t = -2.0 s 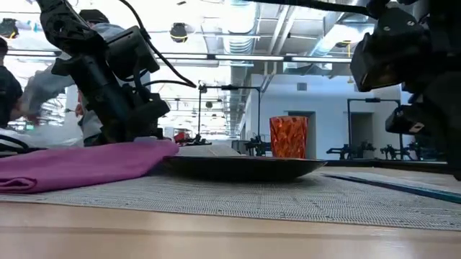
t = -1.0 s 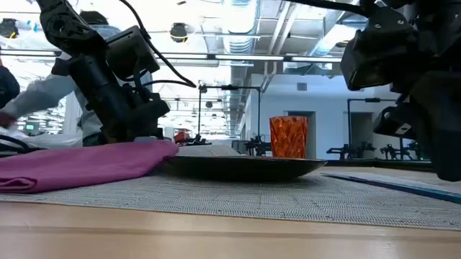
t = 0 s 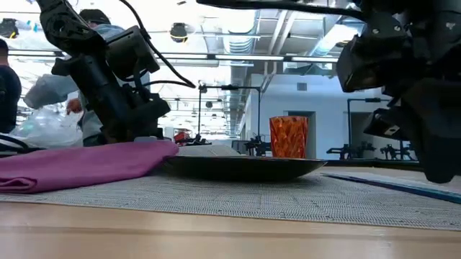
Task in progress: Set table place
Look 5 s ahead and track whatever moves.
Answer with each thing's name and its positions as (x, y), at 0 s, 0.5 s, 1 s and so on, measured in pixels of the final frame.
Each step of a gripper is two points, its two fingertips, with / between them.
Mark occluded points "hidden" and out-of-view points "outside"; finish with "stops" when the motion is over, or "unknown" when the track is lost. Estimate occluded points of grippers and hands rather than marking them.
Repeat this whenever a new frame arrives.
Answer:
black plate: (243, 168) (243, 168) (243, 168) (243, 168) (245, 168) (247, 168) (250, 169) (254, 169) stops
purple cloth napkin: (82, 165) (82, 165) (82, 165) (82, 165) (81, 165) (79, 165) (75, 173) (71, 181) stops
grey woven placemat: (241, 191) (241, 191) (241, 192) (241, 192) (240, 193) (239, 194) (237, 197) (235, 200) stops
left gripper: (144, 157)/(153, 155) (144, 157)/(153, 155) (144, 157)/(153, 154) (145, 156)/(153, 154) (144, 155)/(153, 153) (143, 153)/(151, 150) (136, 138)/(144, 135) (130, 123)/(137, 120) (125, 114)/(131, 112) (124, 118)/(131, 116) (126, 122)/(132, 120)
right gripper: (431, 181)/(446, 182) (441, 192)/(456, 194) (419, 184)/(433, 185) (396, 176)/(409, 177) outside outside outside outside outside outside outside

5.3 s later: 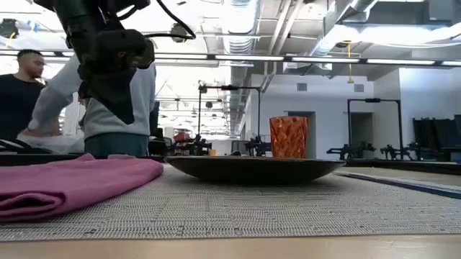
iridescent spoon: hidden hidden hidden hidden hidden hidden (385, 117) (378, 97) (387, 70) (406, 96) (420, 140)
left gripper: (128, 124)/(133, 122) (131, 123)/(138, 121) (133, 123)/(139, 121) (133, 123)/(139, 121) (133, 123)/(139, 121) (134, 122)/(140, 120) (136, 121)/(142, 119) (138, 119)/(144, 117) (140, 126)/(146, 124) (136, 139)/(141, 137) (128, 150)/(134, 149)
right gripper: outside outside outside outside outside outside (379, 114)/(384, 114) (369, 94)/(377, 95) (375, 54)/(385, 56) (392, 82)/(402, 85) (406, 139)/(416, 143)

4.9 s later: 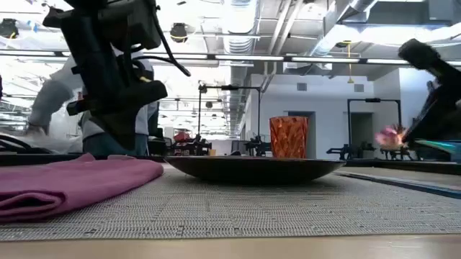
black plate: (255, 169) (255, 169) (255, 169) (255, 169) (255, 169) (258, 169) (278, 171) (286, 171) stops
purple cloth napkin: (70, 184) (70, 184) (70, 184) (70, 184) (70, 184) (71, 184) (78, 183) stops
grey woven placemat: (234, 201) (234, 201) (234, 201) (234, 201) (234, 201) (236, 202) (247, 207) (251, 209) stops
iridescent knife: (406, 183) (406, 183) (406, 183) (406, 183) (406, 183) (409, 184) (422, 185) (428, 185) stops
iridescent spoon: (419, 142) (425, 129) (425, 147) (423, 154) (431, 167) (451, 184) hidden hidden hidden hidden hidden
left gripper: (128, 150)/(134, 149) (129, 150)/(135, 149) (130, 150)/(136, 148) (131, 148)/(137, 147) (132, 147)/(138, 146) (136, 147)/(142, 145) (153, 143)/(160, 140) (157, 142)/(164, 140) (155, 146)/(162, 144) stops
right gripper: (403, 142)/(413, 146) (415, 129)/(426, 132) (423, 146)/(434, 147) (412, 155)/(424, 156) (414, 168)/(435, 171) (435, 181)/(460, 184) outside outside outside outside outside

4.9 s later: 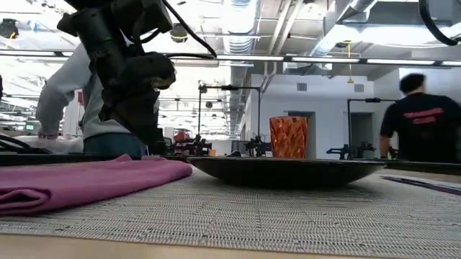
iridescent spoon: hidden hidden hidden hidden (441, 149) (429, 151) (437, 168) (442, 173) stops
right gripper: outside outside outside outside (434, 142)/(444, 142) (421, 145)/(431, 145) (418, 157)/(428, 157) outside outside outside outside

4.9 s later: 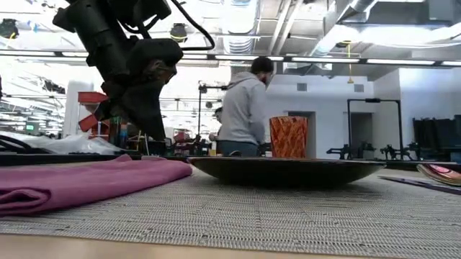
iridescent knife: (428, 185) (428, 185) (428, 185) (428, 185) (429, 185) (432, 186) (440, 187) (445, 188) stops
iridescent fork: hidden hidden hidden hidden hidden hidden hidden hidden (233, 65) (181, 73) (160, 73)
left gripper: (158, 142)/(166, 139) (160, 141)/(167, 138) (164, 136)/(173, 132) (167, 135)/(175, 131) (167, 135)/(175, 131) (167, 134)/(175, 131) (169, 134)/(176, 130) (167, 109)/(173, 105) (150, 71)/(156, 67) (133, 70)/(138, 66) (130, 72)/(135, 69)
right gripper: outside outside outside outside outside outside outside outside (224, 64)/(231, 65) (177, 77)/(186, 79) (171, 79)/(179, 82)

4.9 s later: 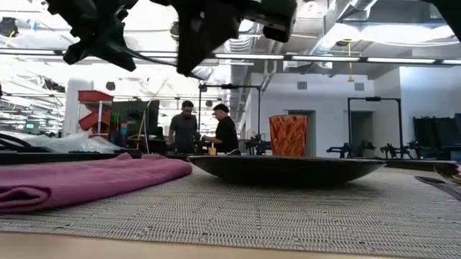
iridescent fork: (169, 65) (120, 108) (103, 125) (100, 129) (97, 137) (107, 151) (120, 168) stops
left gripper: (131, 71)/(136, 68) (126, 75)/(131, 71) (124, 77)/(129, 74) stops
right gripper: (178, 72)/(187, 75) (142, 108)/(151, 111) (110, 123)/(119, 127) (96, 129)/(105, 133) (108, 140)/(118, 144) (115, 144)/(128, 149) (122, 126)/(138, 133) (208, 68)/(216, 71) (313, 67)/(319, 67) (410, 94)/(418, 95) outside

